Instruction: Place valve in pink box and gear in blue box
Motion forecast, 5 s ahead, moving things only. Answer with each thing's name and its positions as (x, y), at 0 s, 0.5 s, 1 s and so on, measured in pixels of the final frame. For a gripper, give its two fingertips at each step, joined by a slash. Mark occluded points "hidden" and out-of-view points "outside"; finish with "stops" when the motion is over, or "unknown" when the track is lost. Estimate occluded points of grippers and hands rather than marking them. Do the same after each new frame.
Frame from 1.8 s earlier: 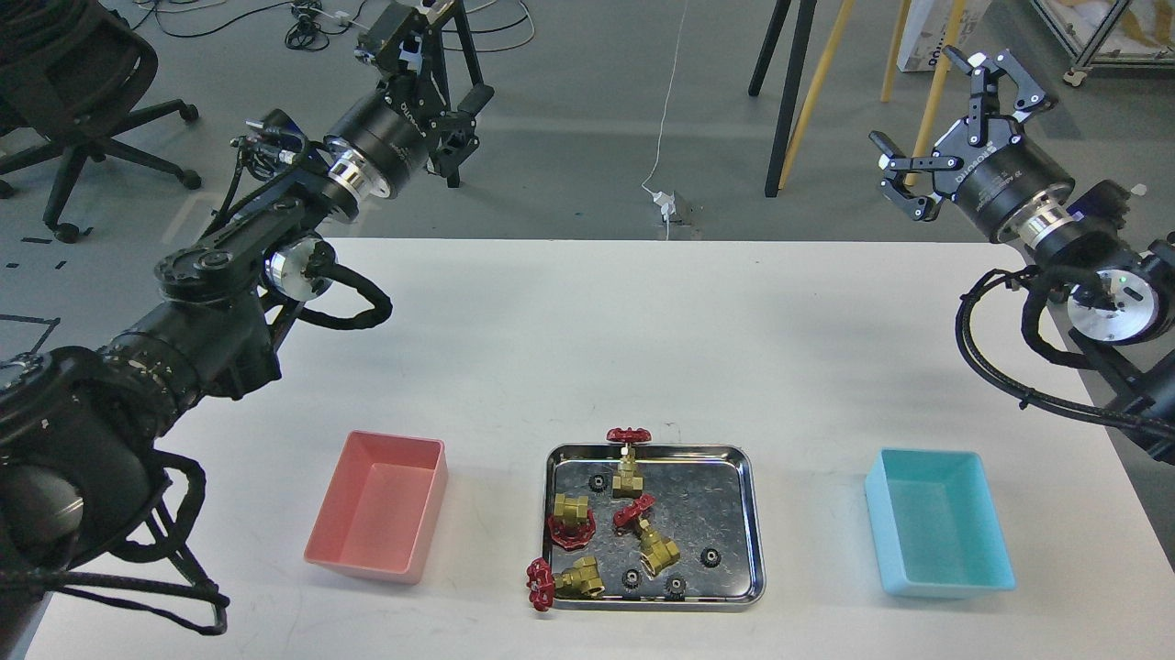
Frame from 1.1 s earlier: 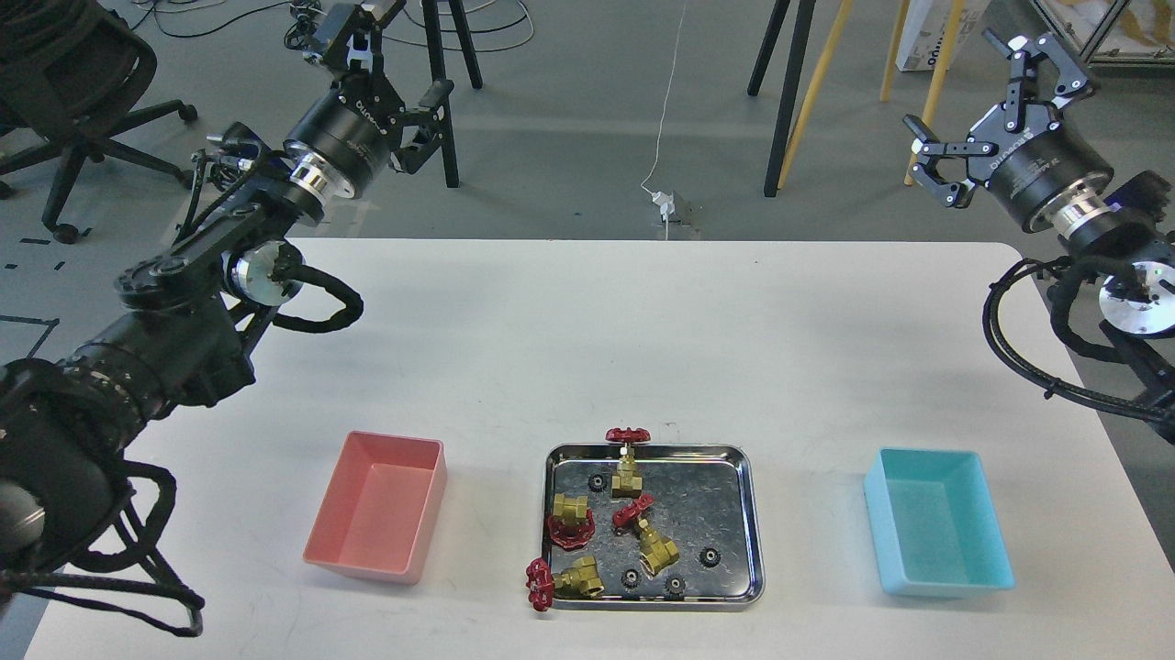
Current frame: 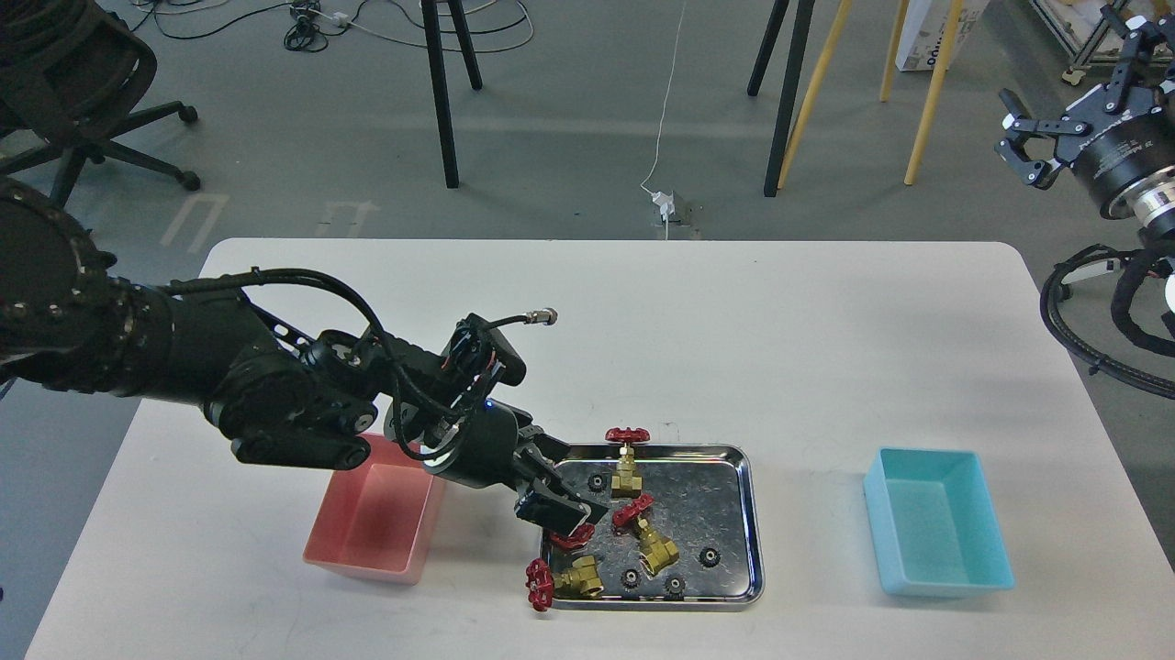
brass valve with red handwheel: (571, 521) (571, 521) (572, 519) (573, 515) (563, 496) (511, 450) (438, 421) (380, 471) (378, 489) (391, 497) (398, 502)
robot's left gripper: (586, 520)/(551, 466) (584, 529)/(550, 479) (572, 525)/(543, 483) (565, 525)/(544, 493) (558, 507)/(554, 502) (542, 447)/(538, 443) (422, 432)/(417, 428) (352, 490)/(347, 486) (373, 500)/(363, 489) (382, 496)/(360, 473) (406, 382)/(373, 369)
robot's right gripper: (1100, 13)/(1007, 88) outside/(1001, 54) outside/(1000, 44) outside/(1003, 45) outside/(1003, 53) outside/(1006, 12) outside outside outside outside (835, 1)/(806, 93)

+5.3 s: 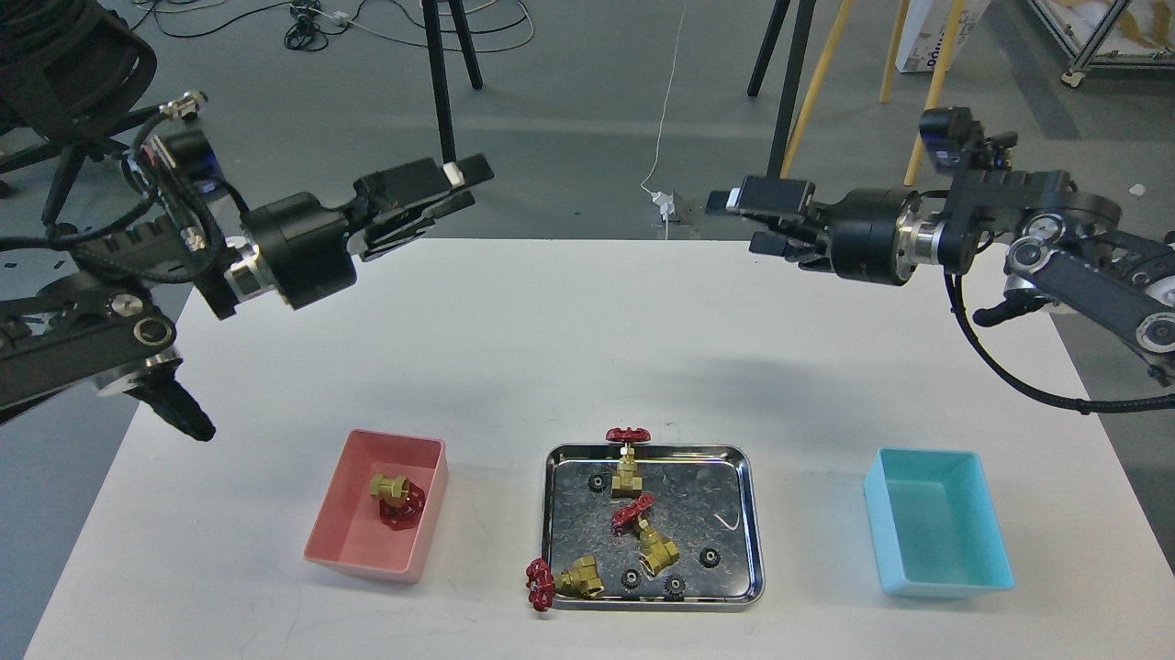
small black gear: (711, 557) (711, 557) hidden hidden hidden hidden hidden hidden hidden hidden (892, 491)
robot's left gripper: (490, 175)/(474, 206) (582, 74)/(603, 139) (578, 106)/(601, 170) (599, 132)/(618, 192) (599, 135)/(619, 196) (596, 144)/(617, 205) (595, 145)/(616, 206) (605, 145)/(625, 206) (635, 156)/(655, 218) (617, 148)/(637, 210) outside/(509, 55)
robot's right gripper: (700, 222)/(744, 253) (696, 469)/(728, 413) (739, 577)/(743, 521) (701, 584)/(700, 532) (709, 578)/(709, 530) (697, 573)/(697, 536) (704, 551)/(704, 543) (790, 449)/(791, 443) (944, 526)/(964, 470) (893, 435)/(942, 376) outside/(892, 21)

